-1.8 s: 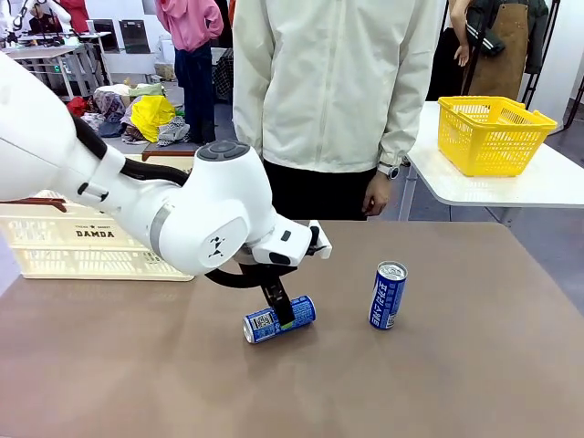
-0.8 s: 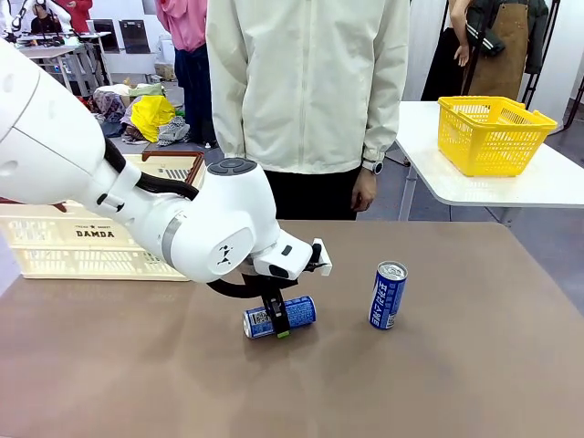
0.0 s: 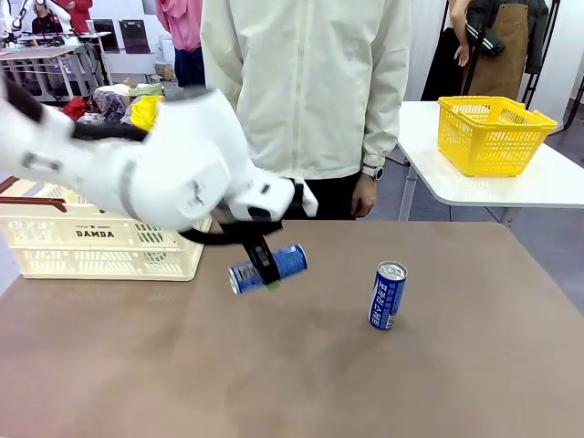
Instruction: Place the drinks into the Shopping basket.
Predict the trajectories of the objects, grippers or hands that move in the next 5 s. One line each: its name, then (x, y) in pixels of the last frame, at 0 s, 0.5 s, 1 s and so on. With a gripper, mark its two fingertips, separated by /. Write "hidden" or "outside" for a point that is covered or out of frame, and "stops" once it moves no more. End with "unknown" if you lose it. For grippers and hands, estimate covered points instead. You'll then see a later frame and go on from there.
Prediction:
blue drink can: (267, 268) (245, 242) (249, 248) (170, 151) (106, 136) (92, 160) (97, 173) (102, 185) (105, 202) (113, 224) (124, 248)
robot's left gripper: (271, 280)/(261, 261) (255, 265)/(244, 245) (254, 264)/(244, 245) (178, 143)/(164, 135) (108, 143)/(86, 144) (121, 180)/(97, 182) (118, 182)/(94, 182) (119, 193)/(96, 194) (121, 215)/(98, 216) (122, 223)/(100, 223) (127, 220)/(94, 219)

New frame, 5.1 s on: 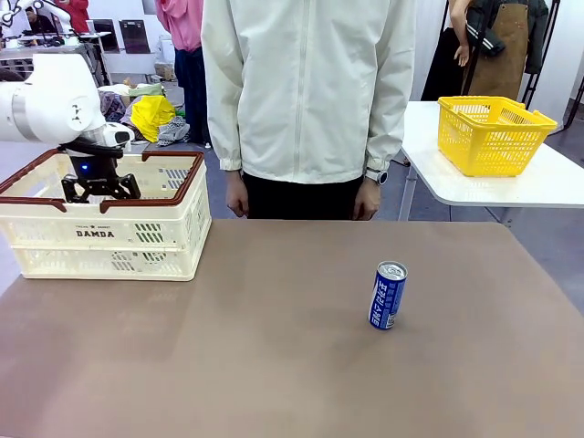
robot's left gripper: (129, 218)/(92, 218) (128, 217)/(90, 216) (124, 169)/(82, 169) (122, 149)/(75, 167) (96, 196)/(78, 231) (28, 191)/(42, 239) (28, 195)/(38, 241) (30, 196)/(40, 242) (30, 196)/(40, 242) (33, 192)/(39, 238) (129, 162)/(106, 206)

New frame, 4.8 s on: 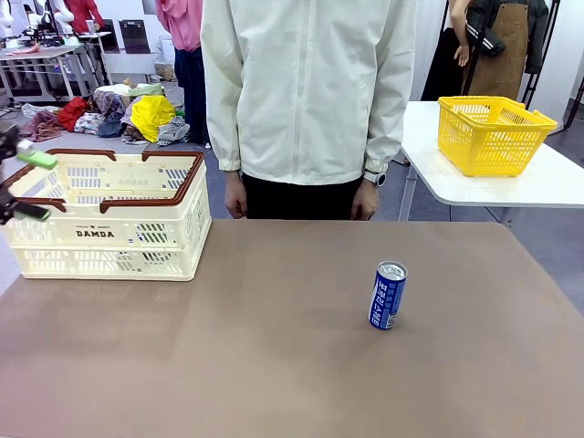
robot's left gripper: (64, 165)/(57, 212) (259, 187)/(209, 213) (359, 260)/(305, 254) (393, 268)/(341, 260) (385, 270)/(333, 262) (417, 272)/(368, 277) (419, 269)/(372, 276) (411, 275)/(364, 277) (409, 281)/(363, 283) (413, 289)/(367, 291) (410, 292)/(373, 293)

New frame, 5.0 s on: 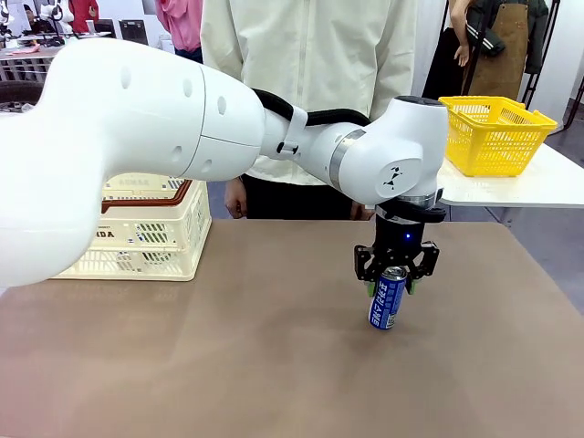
blue drink can: (388, 296) (390, 296) (399, 278) (408, 262) (413, 256) (363, 226) (233, 142) (111, 87) (39, 136) (48, 141) (70, 144)
robot's left gripper: (410, 292)/(373, 293) (406, 293)/(377, 294) (409, 286)/(380, 287) (435, 254)/(395, 251) (434, 256)/(392, 252) (438, 252)/(397, 249) (295, 90)/(258, 99) (117, 81)/(84, 91) (56, 121)/(19, 137) (63, 131)/(27, 144) (88, 141)/(57, 145)

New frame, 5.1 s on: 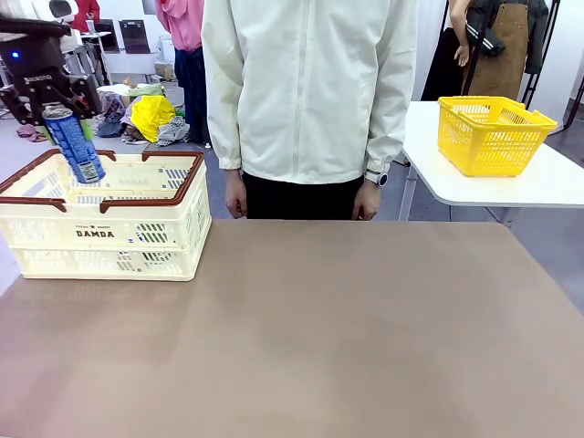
blue drink can: (74, 144) (80, 159) (82, 192) (84, 210) (91, 219) (103, 238) (113, 253) stops
robot's left gripper: (92, 139)/(62, 142) (93, 157)/(67, 159) (94, 200)/(70, 203) (99, 211)/(75, 214) (104, 215)/(76, 219) (109, 210)/(70, 215) (100, 165)/(58, 171) (74, 88)/(37, 113) outside/(1, 174) outside/(7, 161) outside/(6, 165)

